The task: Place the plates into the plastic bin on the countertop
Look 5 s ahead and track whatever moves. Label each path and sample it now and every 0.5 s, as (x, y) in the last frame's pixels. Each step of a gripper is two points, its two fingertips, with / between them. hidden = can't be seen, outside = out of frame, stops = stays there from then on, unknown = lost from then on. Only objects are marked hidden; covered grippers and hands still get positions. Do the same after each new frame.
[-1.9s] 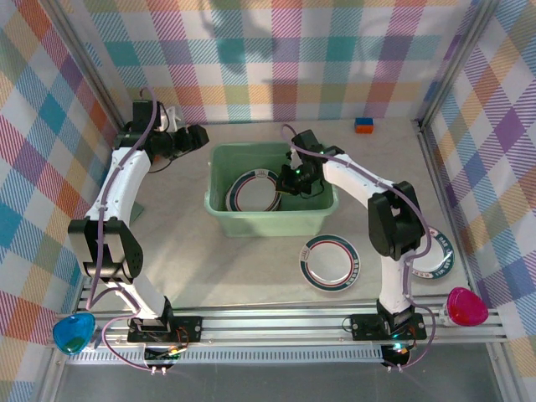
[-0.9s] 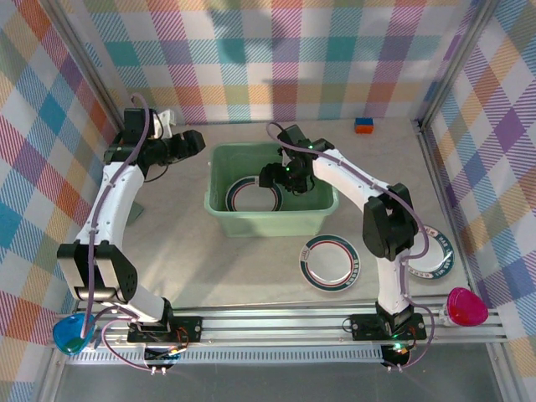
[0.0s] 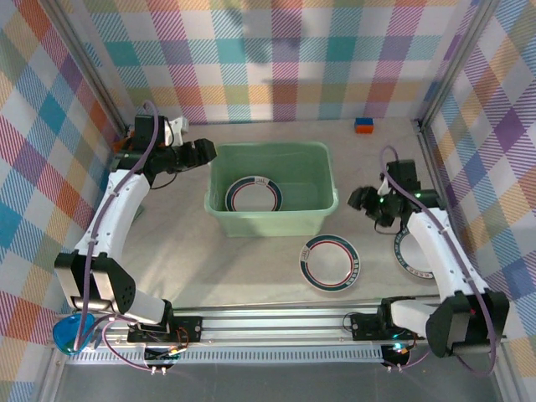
white plate with green and red rim: (330, 263) (330, 263) (330, 263) (331, 260) (331, 255) (331, 250) (336, 241) (361, 204) (355, 149) (305, 129) (270, 152)
robot's left gripper: (197, 159)/(215, 152) (197, 163)/(215, 157) (198, 166)/(216, 159) (198, 164)/(216, 158) (199, 163)/(216, 157) (199, 166)/(217, 160) (199, 167)/(216, 161) (194, 167)/(212, 161) (192, 180)/(211, 174) (205, 176)/(214, 175) (213, 172)/(215, 171)
robot's right gripper: (351, 203)/(367, 213) (349, 245)/(364, 257) (350, 257)/(362, 265) (355, 260)/(361, 264) (354, 252)/(362, 258) (354, 255)/(359, 259) (361, 244)/(363, 245) (387, 205)/(387, 206) (398, 144)/(398, 144) (324, 120)/(324, 120) (298, 138)/(298, 138)

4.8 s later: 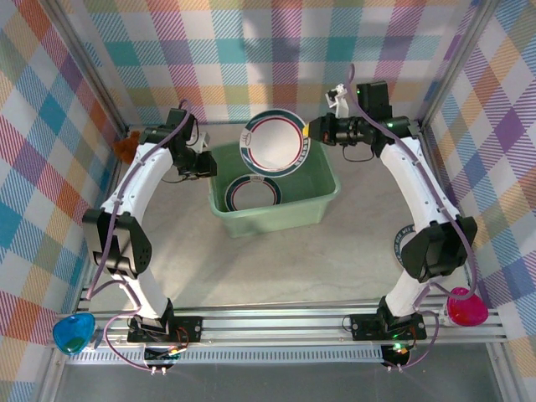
white plate with green and red rim: (275, 143) (264, 165) (258, 179) (255, 189) (253, 195) stops
robot's left gripper: (210, 175)/(214, 175) (213, 170)/(218, 169) (207, 168)/(222, 166) (206, 168)/(222, 165) (206, 169)/(222, 166) (203, 169)/(219, 166) (201, 164)/(218, 160) (198, 168)/(215, 164) (197, 174)/(214, 171) stops
robot's right gripper: (305, 132)/(305, 132) (287, 152)/(287, 152) (280, 174)/(280, 174) (280, 187)/(280, 187) (270, 187)/(282, 190) (269, 172)/(293, 176) (342, 162)/(369, 173) (388, 218)/(412, 228) (387, 234)/(407, 237) (391, 237)/(408, 239) (396, 237)/(401, 238)

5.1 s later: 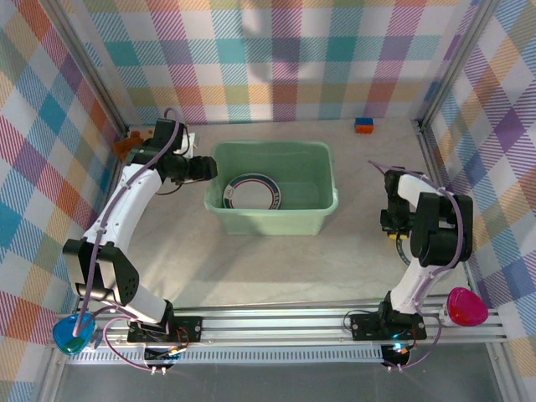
white plate with lettered teal rim: (425, 248) (400, 225) (380, 211) (374, 210) (374, 210) (374, 210) (374, 210) (372, 206) (383, 179) (312, 141) (262, 160)
robot's left gripper: (196, 176)/(214, 172) (195, 178)/(213, 175) (194, 180)/(211, 177) (196, 180)/(213, 177) (196, 177)/(213, 173) (195, 176)/(212, 171) (194, 176)/(212, 171) (195, 178)/(212, 173) (195, 179)/(212, 175) (198, 179)/(215, 174) (192, 157)/(209, 152)
robot's right gripper: (397, 237)/(401, 237) (377, 211)/(378, 211) (349, 201)/(355, 202) (359, 186)/(379, 192) (386, 210)/(399, 221) (390, 213)/(402, 224) (390, 218)/(400, 227) (393, 218)/(395, 220) (404, 199)/(404, 200) (353, 131)/(354, 131) (291, 155)/(291, 155)

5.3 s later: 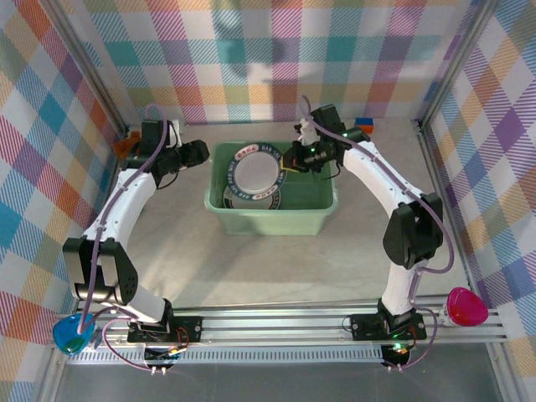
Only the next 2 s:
white plate with lettered teal rim: (257, 172) (251, 194) stops
robot's left gripper: (188, 156)/(205, 151) (189, 156)/(205, 151) (187, 154)/(203, 149) (181, 164)/(199, 159) (153, 200)/(184, 192)
robot's right gripper: (282, 166)/(282, 166) (274, 190)/(274, 190) (264, 191)/(285, 197) (278, 159)/(306, 158) (363, 212)/(393, 216)

